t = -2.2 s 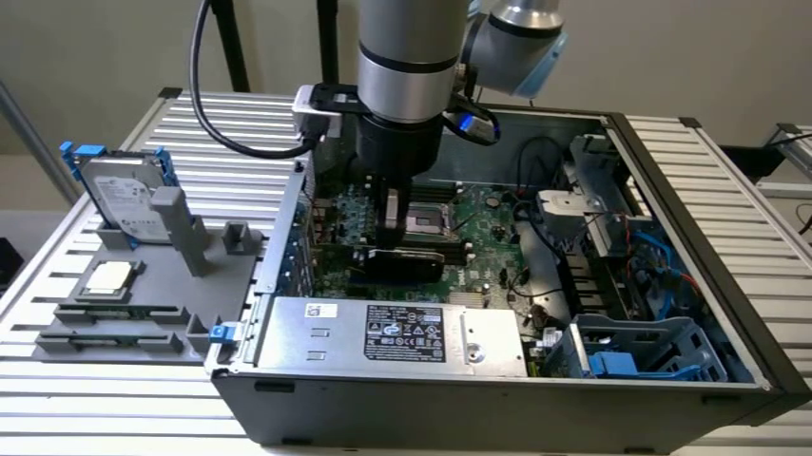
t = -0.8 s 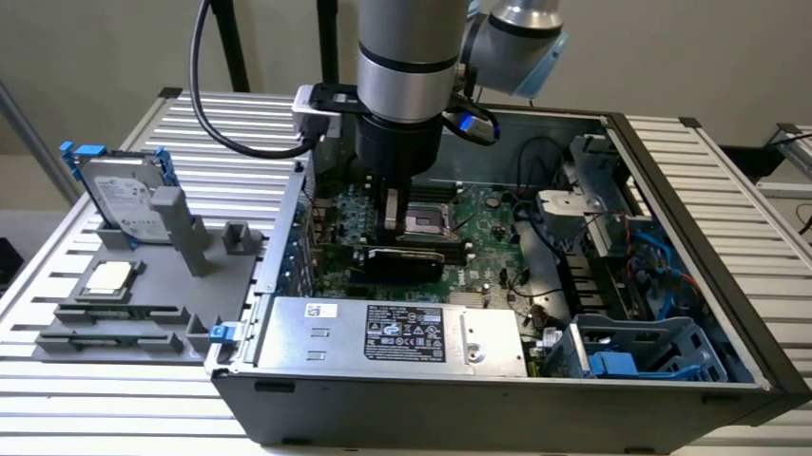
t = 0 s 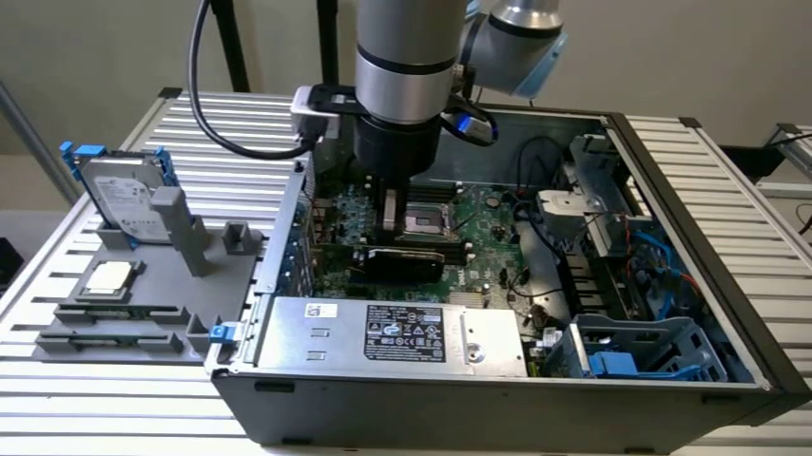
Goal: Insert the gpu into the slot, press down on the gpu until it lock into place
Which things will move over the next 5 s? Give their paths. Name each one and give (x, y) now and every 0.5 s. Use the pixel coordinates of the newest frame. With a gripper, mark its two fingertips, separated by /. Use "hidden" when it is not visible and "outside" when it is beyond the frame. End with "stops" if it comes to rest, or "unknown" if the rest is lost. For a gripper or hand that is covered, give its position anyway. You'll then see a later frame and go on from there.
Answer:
gripper: (384, 238)/(384, 239) (381, 239)/(381, 240) (379, 241)/(379, 241) (379, 241)/(379, 242) (379, 245)/(378, 245) (379, 240)/(379, 240) (374, 237)/(374, 237) (367, 237)/(366, 237) (357, 236)/(357, 236) (349, 237)/(349, 237) (342, 239)/(342, 239)

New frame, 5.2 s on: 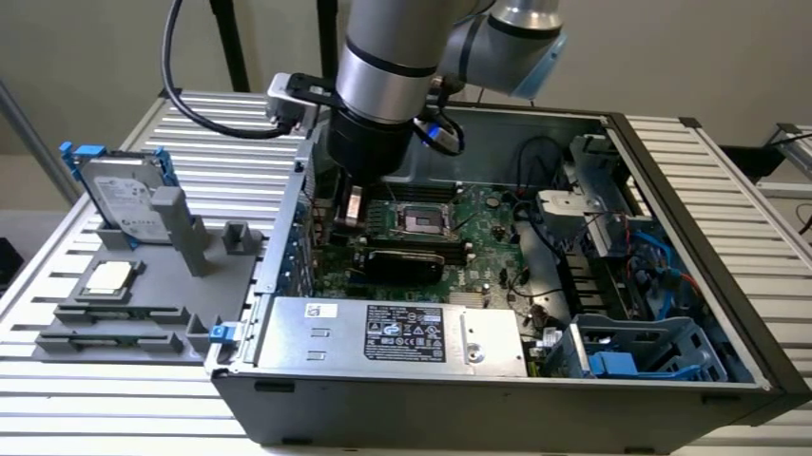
gripper: (338, 239)/(338, 239) (331, 239)/(331, 239) (326, 236)/(326, 237) (325, 235)/(325, 235) (322, 234)/(322, 234) (321, 233)/(321, 233) (320, 231)/(320, 232) (319, 230)/(319, 230) (318, 228)/(318, 229) stops

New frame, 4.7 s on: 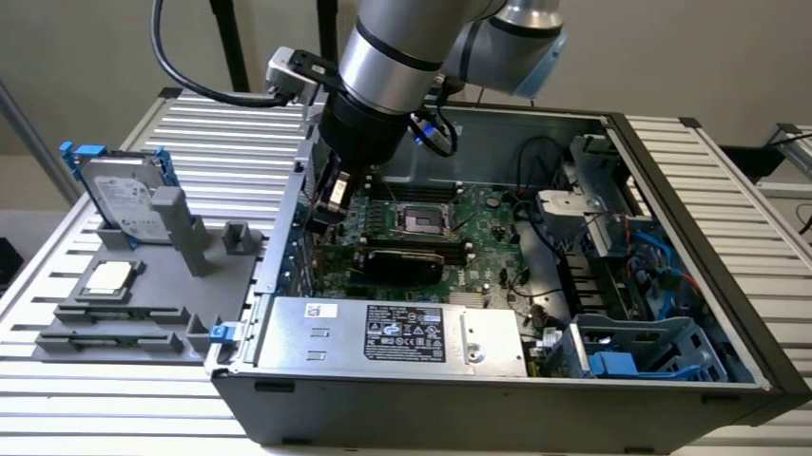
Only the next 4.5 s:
gripper: (316, 226)/(316, 226) (315, 224)/(315, 224) (315, 224)/(315, 225) (315, 226)/(315, 227) (315, 226)/(315, 227) (321, 226)/(321, 226) (335, 229)/(335, 230) (350, 232)/(350, 232) (366, 233)/(366, 234) (382, 234)/(382, 234)

